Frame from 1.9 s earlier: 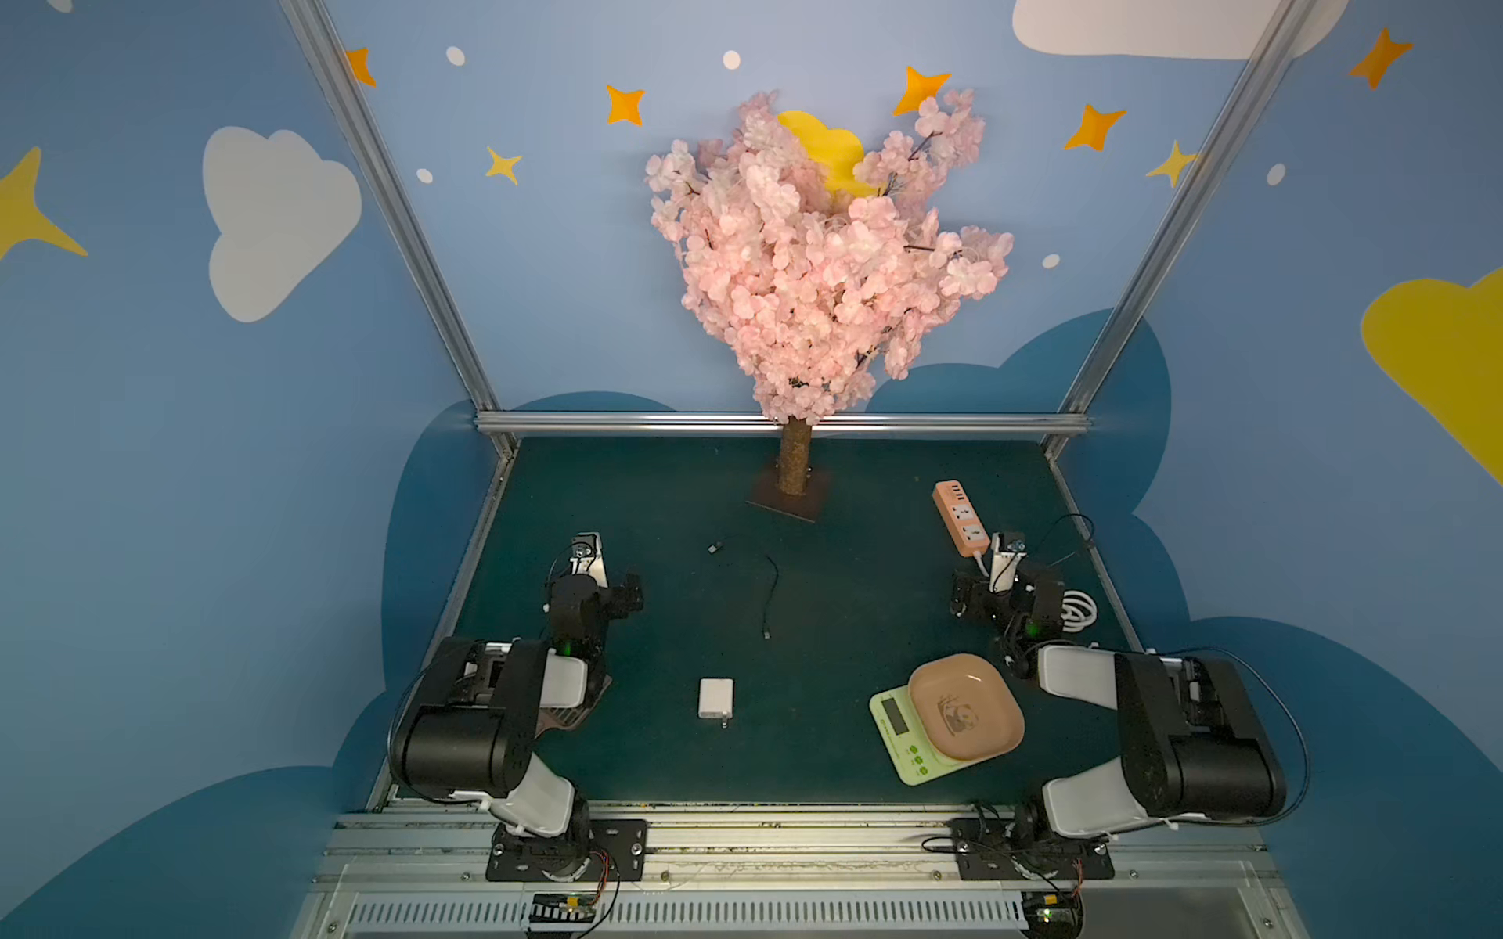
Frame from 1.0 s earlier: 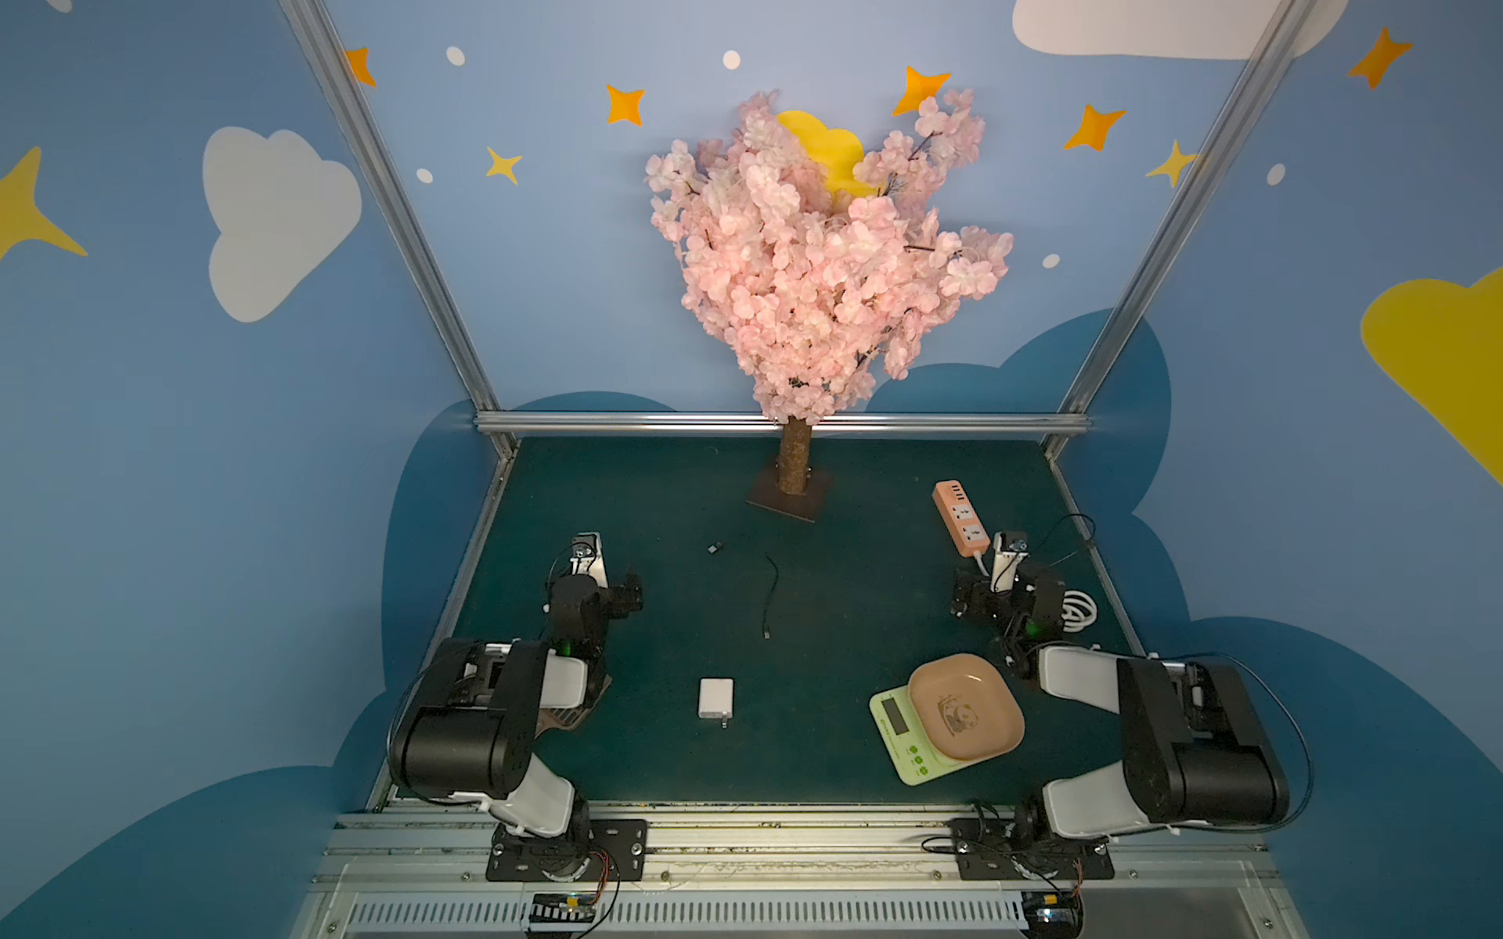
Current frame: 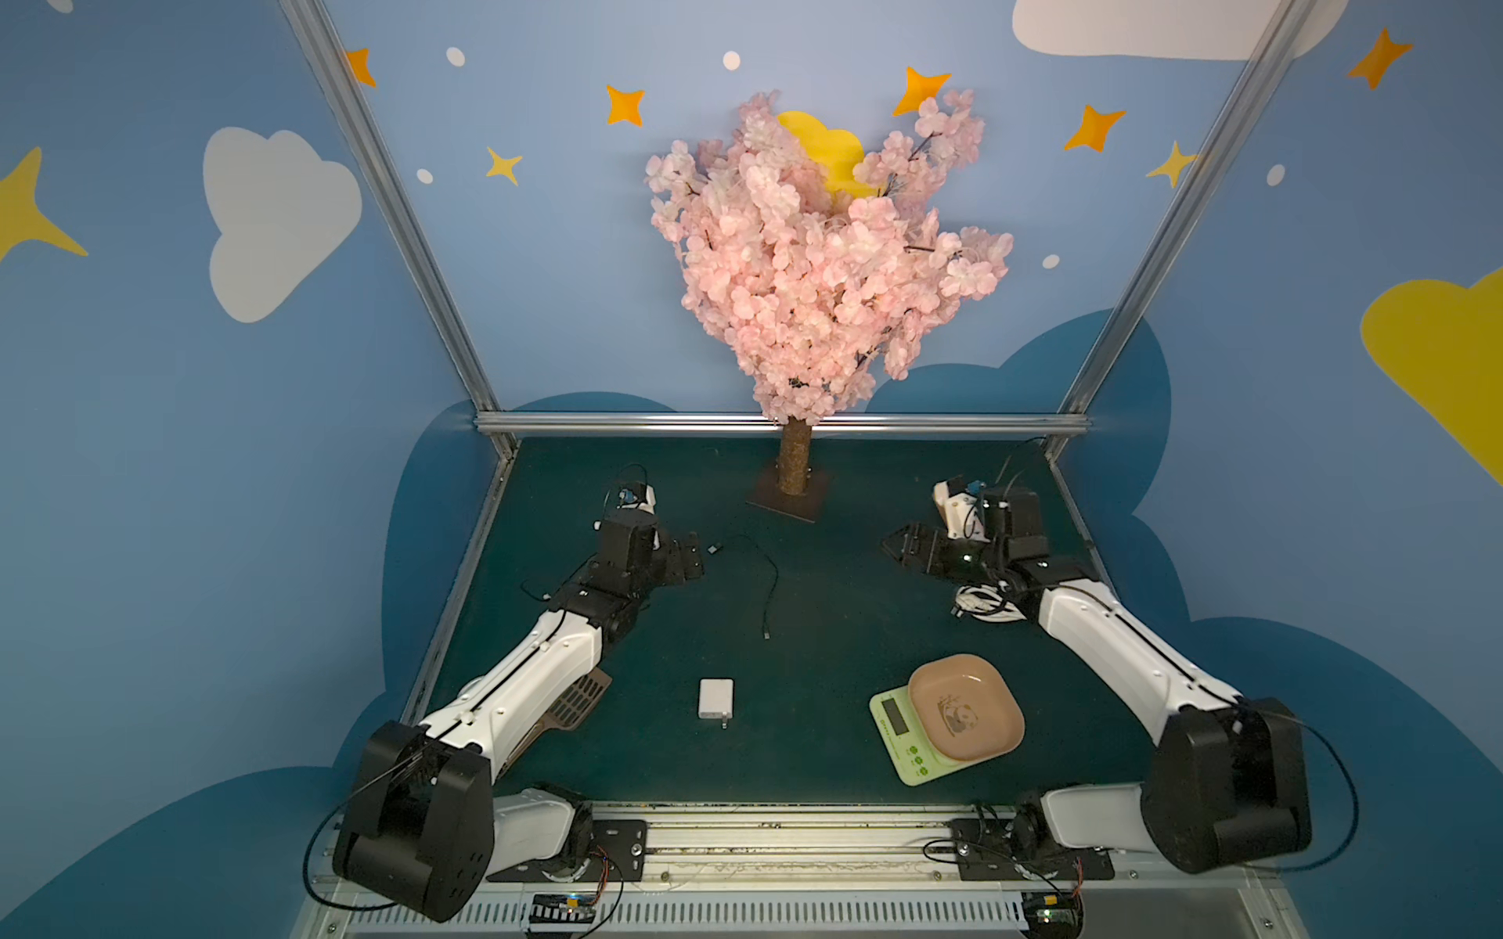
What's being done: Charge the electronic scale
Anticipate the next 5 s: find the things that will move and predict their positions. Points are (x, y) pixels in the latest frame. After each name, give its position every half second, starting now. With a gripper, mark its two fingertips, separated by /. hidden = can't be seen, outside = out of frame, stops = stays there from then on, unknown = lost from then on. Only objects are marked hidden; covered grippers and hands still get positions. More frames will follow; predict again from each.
black USB cable: (773, 566) (773, 566) (773, 566) (773, 566) (773, 566) (803, 567) (841, 572) (855, 589) (857, 587) (860, 587) (862, 565)
left gripper: (698, 547)/(702, 570) (695, 545)/(698, 577) (693, 549)/(698, 585) (693, 549)/(700, 585) (693, 549)/(700, 586) (721, 543)/(726, 568) (777, 534)/(779, 550) (808, 528)/(810, 545) (822, 533)/(822, 540) (827, 533)/(827, 538) (836, 531)/(836, 535)
right gripper: (895, 533)/(885, 552) (773, 540)/(775, 568) (751, 533)/(766, 561) (749, 537)/(766, 557) (754, 543)/(762, 553) (792, 538)/(795, 545) (836, 540)/(836, 547) (848, 554)/(848, 561) (850, 552)/(850, 559) (853, 549)/(853, 561) (863, 549)/(863, 559)

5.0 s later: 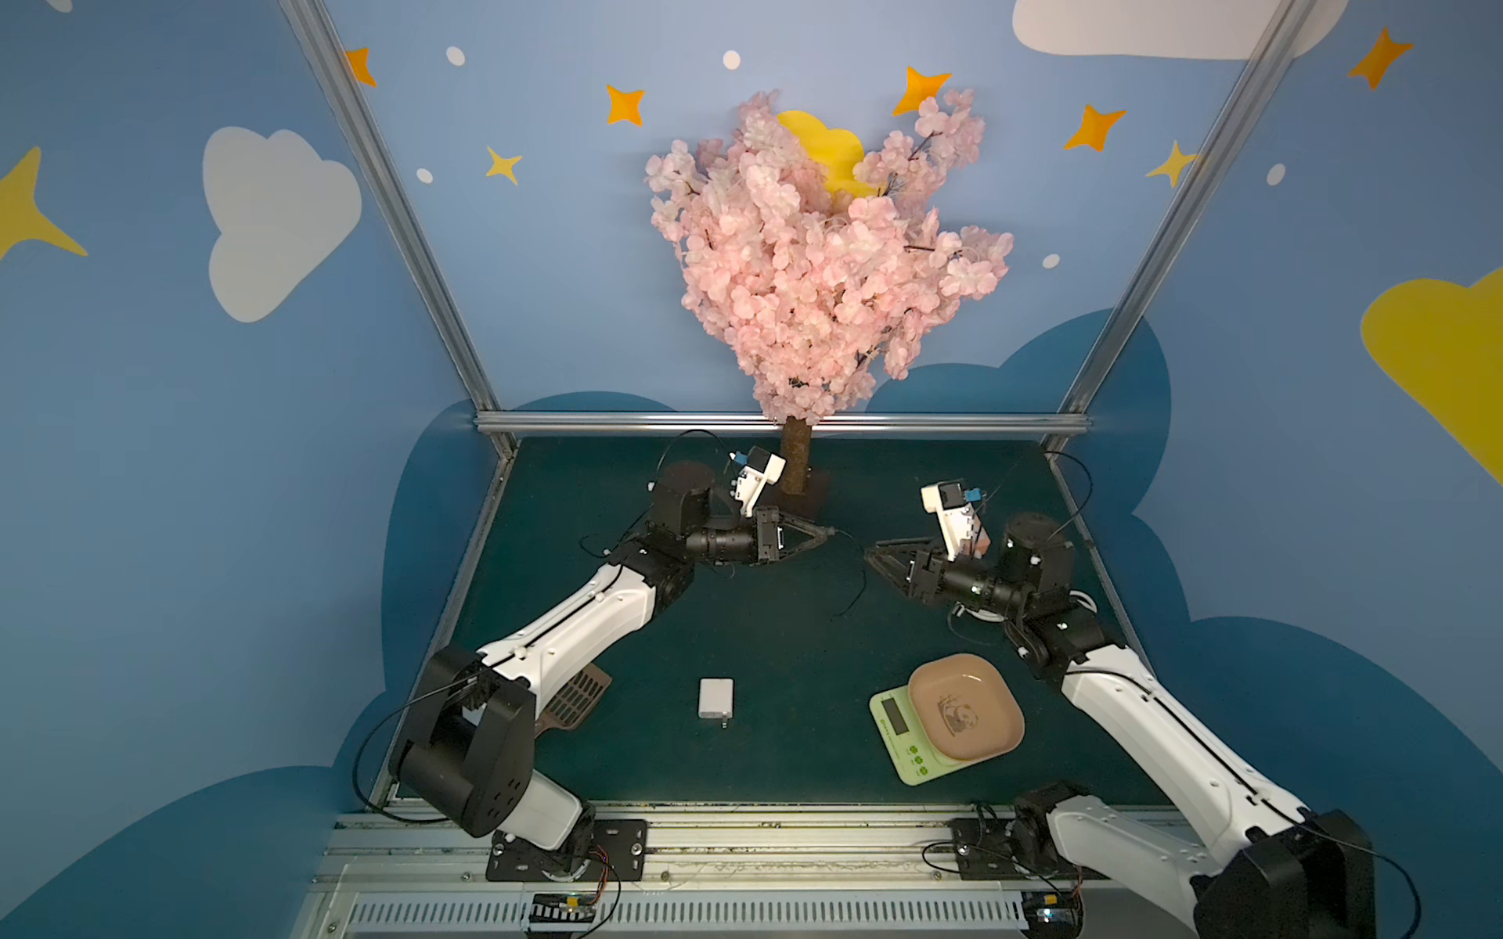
black USB cable: (862, 563) (881, 577) (895, 588) (905, 598) (909, 596) (907, 596) (906, 598) (906, 603) (906, 608) (911, 610) (894, 621)
white charger adapter: (716, 697) (716, 697) (716, 697) (716, 697) (716, 697) (716, 697) (716, 697) hidden hidden (789, 639) (802, 612)
left gripper: (836, 531)/(836, 535) (850, 547)/(850, 551) (862, 559)/(862, 564) (863, 561)/(863, 568) (835, 569)/(837, 578) (745, 653)/(777, 657) (696, 700)/(742, 703) (701, 703)/(740, 707) (711, 700)/(747, 708) (769, 640)/(790, 660) (797, 603)/(809, 626)
right gripper: (864, 549)/(864, 559) (862, 552)/(863, 563) (860, 554)/(862, 565) (863, 556)/(863, 561) (873, 552)/(873, 556) (870, 553)/(870, 558) (869, 556)/(869, 561) (869, 561)/(869, 565) (869, 566)/(869, 571) (873, 570)/(873, 575) (852, 579)/(852, 584)

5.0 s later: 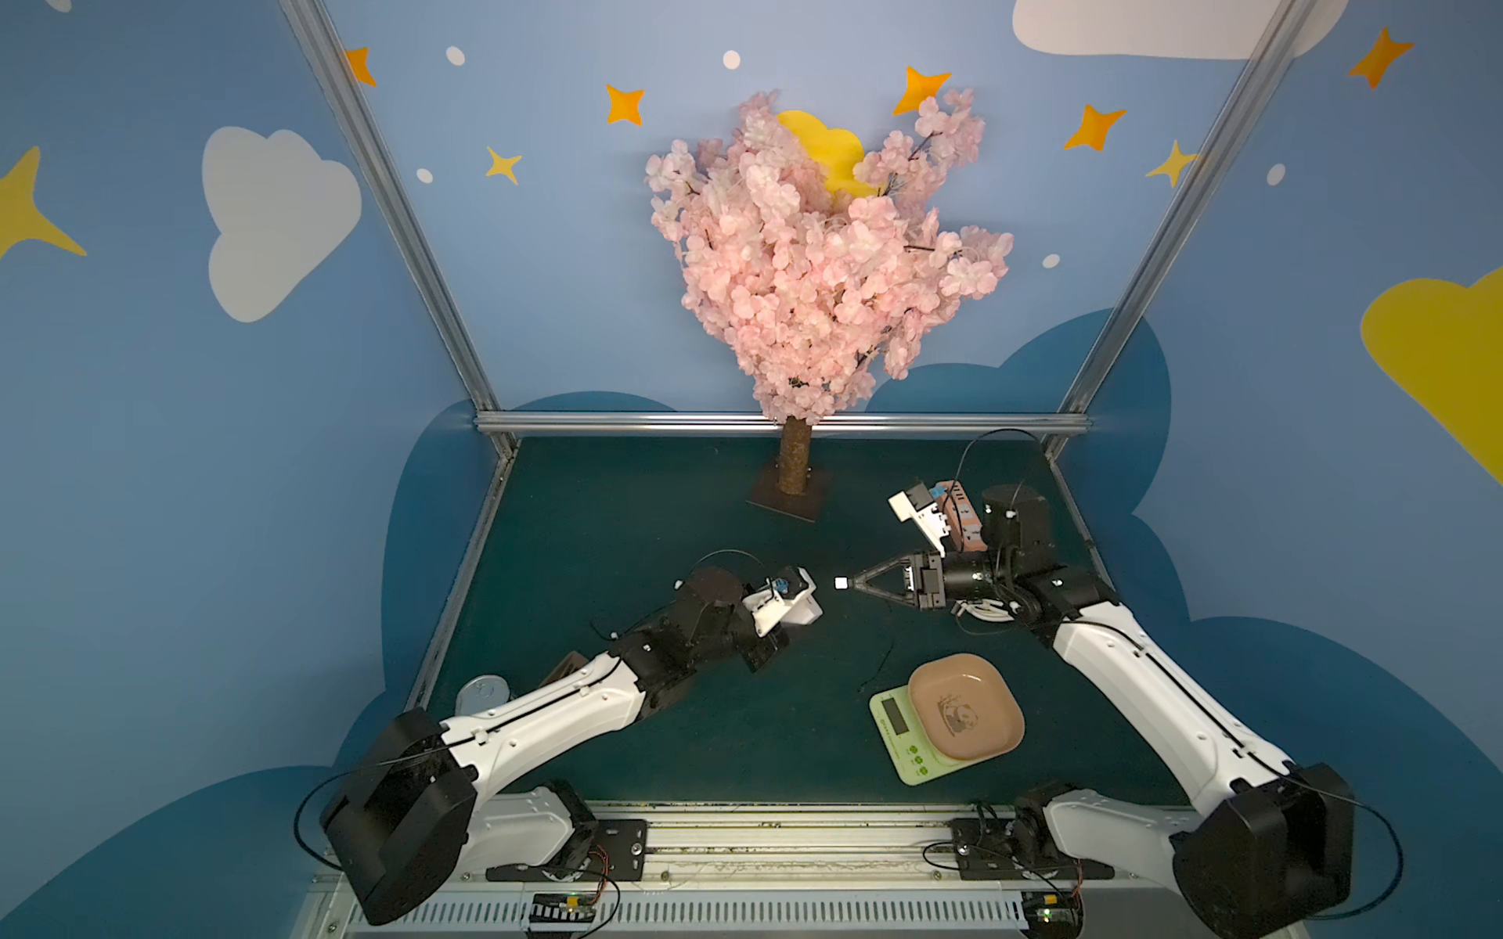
black USB cable: (892, 622) (885, 634) (885, 637) (885, 639) (885, 639) (880, 638) (876, 634) (874, 632) (880, 638) (876, 639) (861, 632)
right gripper: (850, 580)/(850, 585) (836, 603)/(836, 608) (833, 607)/(833, 611) (831, 610)/(831, 615) (829, 608)/(829, 613) (828, 607)/(828, 612) (824, 603)/(824, 610) (822, 601)/(822, 608) (837, 592)/(842, 612) (928, 524)/(931, 551) (977, 481)/(977, 507)

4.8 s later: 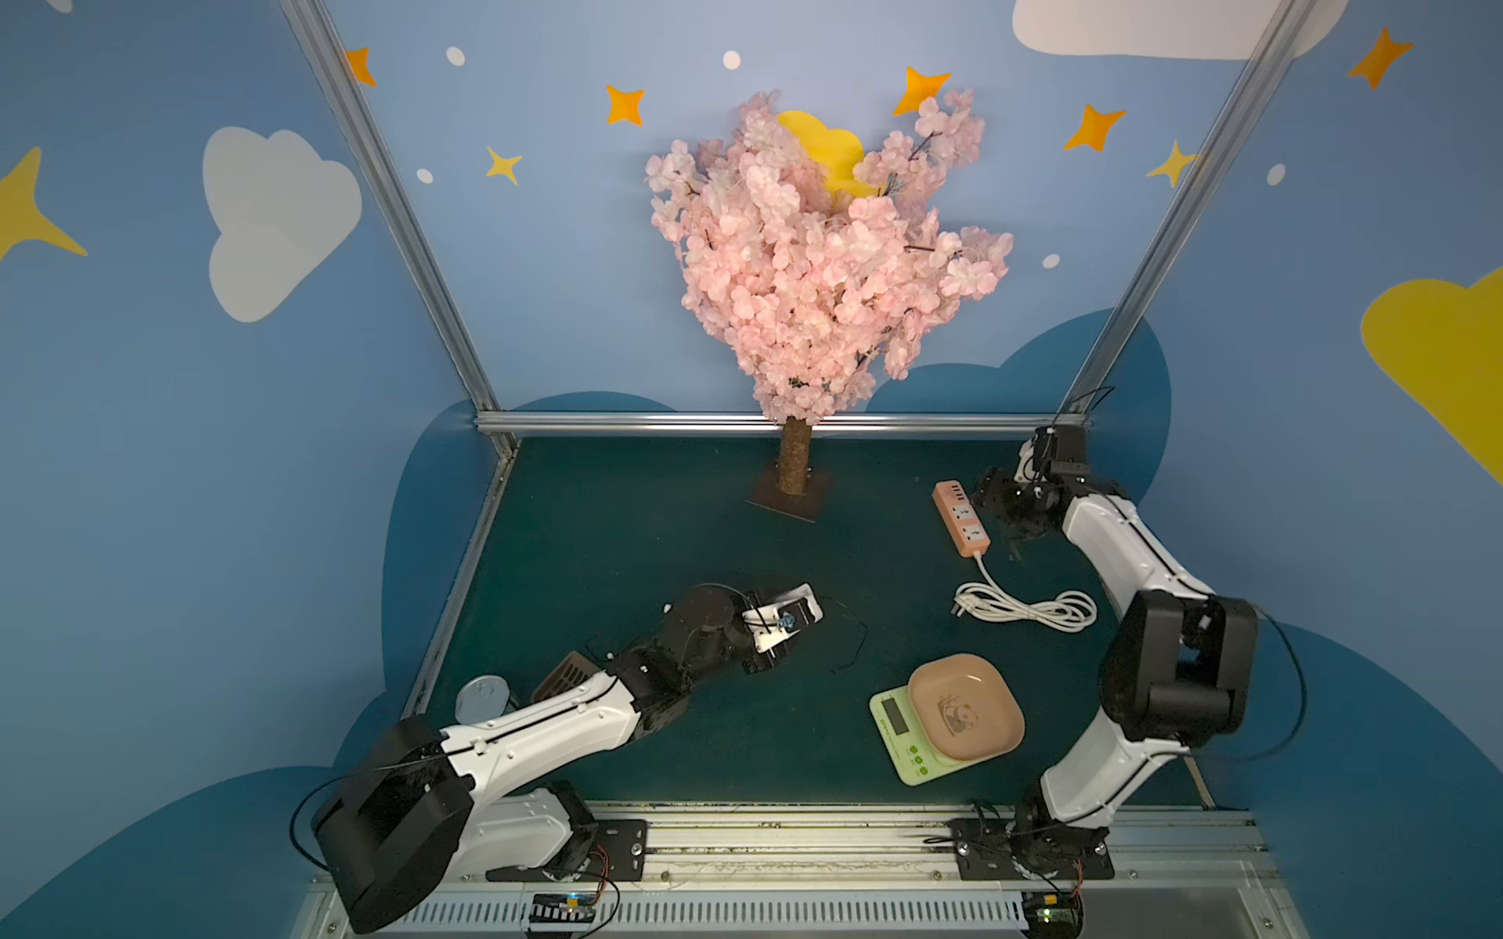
black USB cable: (862, 629) (860, 638) (860, 642) (857, 645) (862, 646) (874, 642) (881, 636) (881, 636) (881, 634) (892, 636) (921, 612)
white charger adapter: (798, 601) (800, 609) (801, 614) (798, 618) (802, 619) (814, 612) (826, 603) (827, 603) (827, 601) (836, 599) (895, 566)
orange power strip: (961, 519) (959, 519) (933, 531) (903, 562) (895, 577) stops
left gripper: (791, 587)/(805, 615) (793, 595)/(807, 623) (794, 600)/(808, 628) (791, 604)/(805, 632) (795, 604)/(809, 633) (806, 598)/(820, 626) (816, 589)/(828, 617) (817, 589)/(829, 617) (813, 585)/(831, 621) (803, 570)/(831, 643) (792, 573)/(825, 634)
right gripper: (986, 479)/(982, 507) (958, 484)/(968, 507) (918, 494)/(936, 514) (877, 518)/(894, 536) (857, 532)/(868, 546) (850, 561)/(854, 577) (842, 600)/(849, 628) (835, 593)/(842, 625) (832, 592)/(839, 619) (841, 587)/(848, 610) (885, 560)/(907, 571)

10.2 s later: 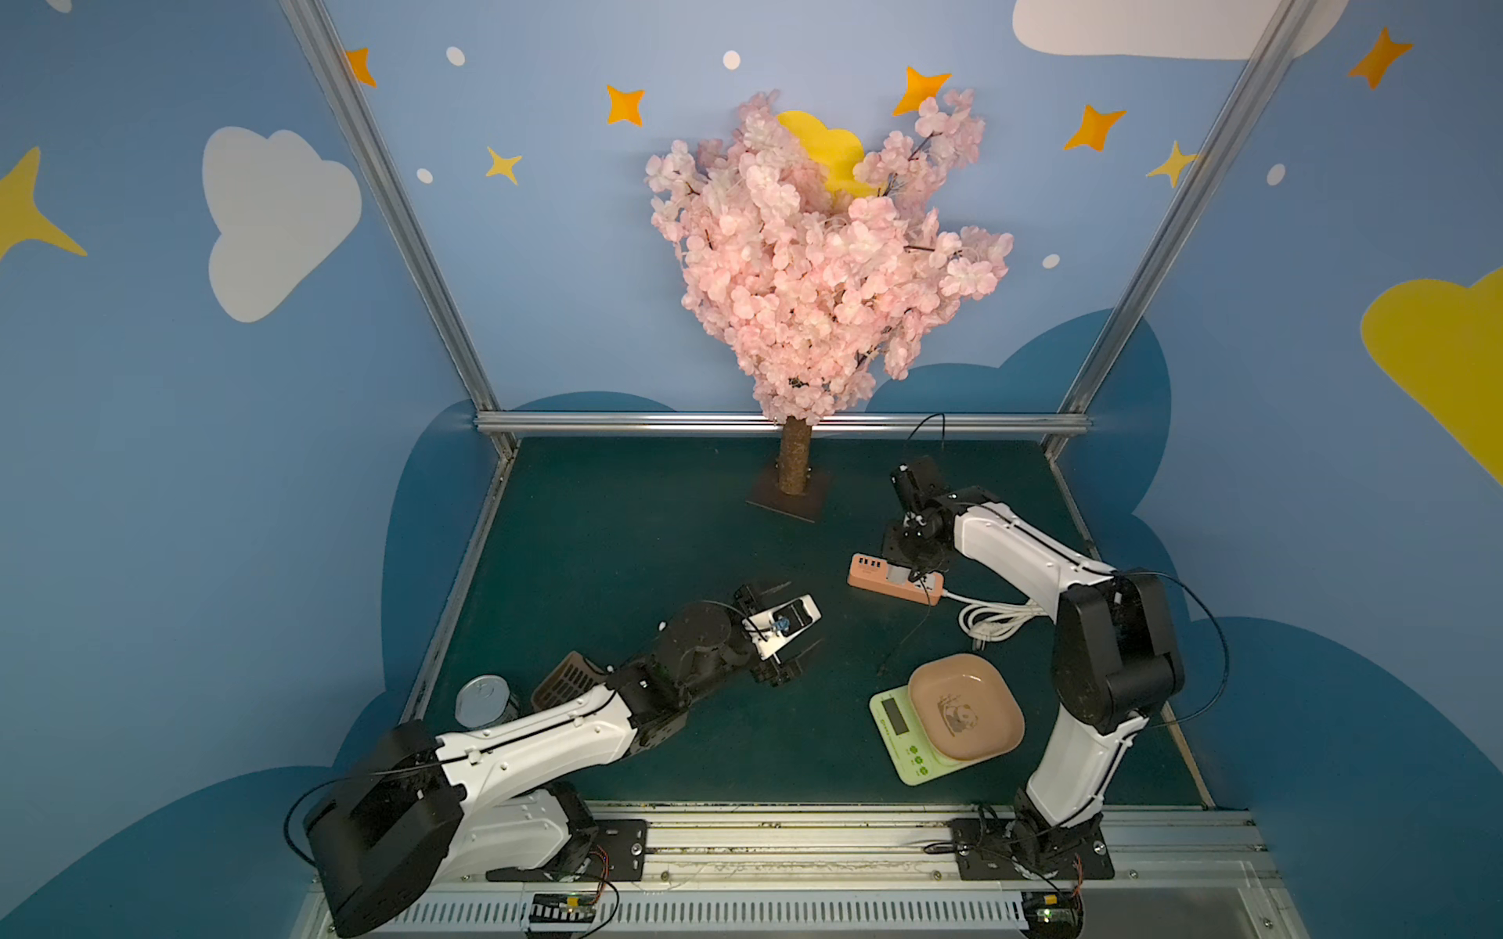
right gripper: (885, 563)/(911, 570) (885, 561)/(911, 568) (885, 563)/(911, 570) (885, 563)/(911, 570) (885, 563)/(911, 570) (885, 561)/(911, 568) (885, 563)/(911, 570) (885, 566)/(913, 573) (889, 575)/(917, 586) (908, 576)/(908, 605) (897, 615)/(892, 646)

